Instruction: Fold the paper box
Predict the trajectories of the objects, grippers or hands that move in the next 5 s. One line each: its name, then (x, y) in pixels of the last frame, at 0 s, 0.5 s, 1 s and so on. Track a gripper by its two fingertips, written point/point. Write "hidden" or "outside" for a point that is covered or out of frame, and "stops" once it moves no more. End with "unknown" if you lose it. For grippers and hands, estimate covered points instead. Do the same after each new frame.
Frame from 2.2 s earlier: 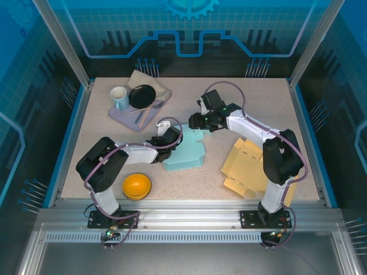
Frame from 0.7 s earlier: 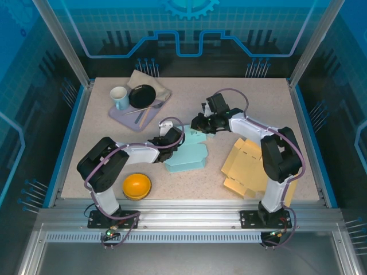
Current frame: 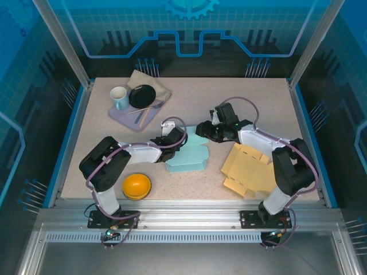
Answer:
robot's right gripper: (197, 132)/(204, 135) (207, 134)/(209, 135) (212, 136)/(212, 136) (208, 135)/(208, 135) (197, 137)/(197, 137) (197, 136)/(197, 136) (205, 134)/(207, 135) (215, 107)/(222, 99) (221, 118)/(224, 108) (219, 131)/(221, 122) (221, 129)/(224, 120)

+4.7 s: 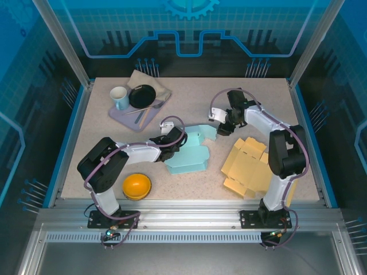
robot's right gripper: (219, 131)/(221, 122) (222, 128)/(225, 120) (214, 135)/(216, 127) (213, 138)/(214, 129) (209, 139)/(211, 130) (206, 138)/(208, 130) (203, 139)/(206, 132) (202, 143)/(205, 136) (202, 141)/(205, 136) (198, 139)/(202, 134) (195, 140)/(201, 136)

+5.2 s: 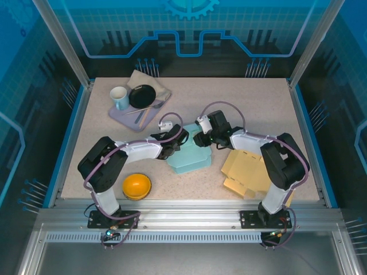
light blue paper box: (187, 149) (189, 146) (190, 143) (191, 141) (191, 142) (189, 144) (187, 146) (188, 146) (190, 143) (189, 144) (187, 145)
robot's right gripper: (196, 139)/(201, 135) (195, 133)/(201, 129) (196, 128)/(198, 127) (200, 123)/(203, 122) (200, 127)/(210, 123) (199, 130)/(208, 126) (195, 138)/(205, 133) (196, 139)/(206, 134) (201, 134)/(204, 133) (206, 132)/(207, 131) (205, 133)/(214, 131)

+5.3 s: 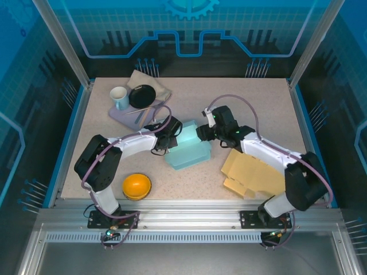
light blue paper box: (186, 146) (186, 149) (186, 152) (187, 152) (188, 152) (189, 154) (188, 154) (186, 154) (186, 152) stops
robot's left gripper: (166, 143)/(168, 143) (167, 142)/(169, 142) (168, 141)/(170, 141) (168, 139)/(170, 139) (165, 141)/(173, 142) (159, 139)/(169, 141) (155, 138)/(163, 135) (164, 144)/(171, 141) (165, 140)/(172, 137) (169, 138)/(172, 137) (161, 140)/(169, 137)
robot's right gripper: (200, 130)/(210, 126) (197, 125)/(208, 121) (198, 131)/(206, 130) stops

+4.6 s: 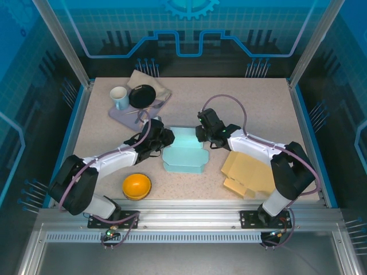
light blue paper box: (185, 150) (185, 150) (185, 150) (188, 151) (186, 140) (174, 127) (174, 126) (182, 134) (190, 142) (193, 146) (193, 146)
robot's left gripper: (169, 137)/(172, 136) (158, 141)/(166, 138) (157, 166)/(165, 162) (169, 167)/(169, 167) (164, 145)/(164, 145) (149, 118)/(149, 118) (165, 127)/(165, 127) (195, 124)/(196, 131) (184, 123)/(189, 130) (141, 126)/(150, 126) (143, 125)/(153, 125)
robot's right gripper: (199, 132)/(203, 131) (201, 132)/(205, 131) (202, 131)/(206, 131) (202, 131)/(206, 132) (211, 128)/(221, 128) (221, 116)/(232, 113) (234, 119)/(246, 118) (239, 126)/(252, 126) (237, 128)/(248, 127) (200, 135)/(206, 127) (202, 138)/(204, 131)

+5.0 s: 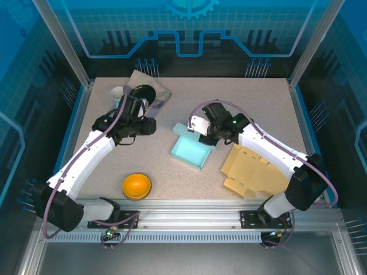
light blue paper box: (193, 146) (190, 147) (188, 138) (194, 146) (198, 152) (200, 154) (202, 154) (201, 151) (201, 148) stops
robot's left gripper: (143, 125)/(153, 125) (148, 126)/(157, 125) (152, 136)/(158, 135) (155, 139)/(162, 141) (167, 141)/(173, 144) (176, 145)/(181, 149) (179, 149)/(185, 156) (180, 147)/(187, 158) (174, 141)/(183, 153) (166, 133)/(179, 150) (164, 131)/(177, 147)
robot's right gripper: (202, 138)/(204, 131) (200, 132)/(200, 132) (196, 124)/(196, 124) (204, 131)/(204, 131) (208, 132)/(208, 132) (208, 136)/(208, 136) (211, 138)/(211, 138) (212, 136)/(212, 136) (214, 130)/(214, 130) stops

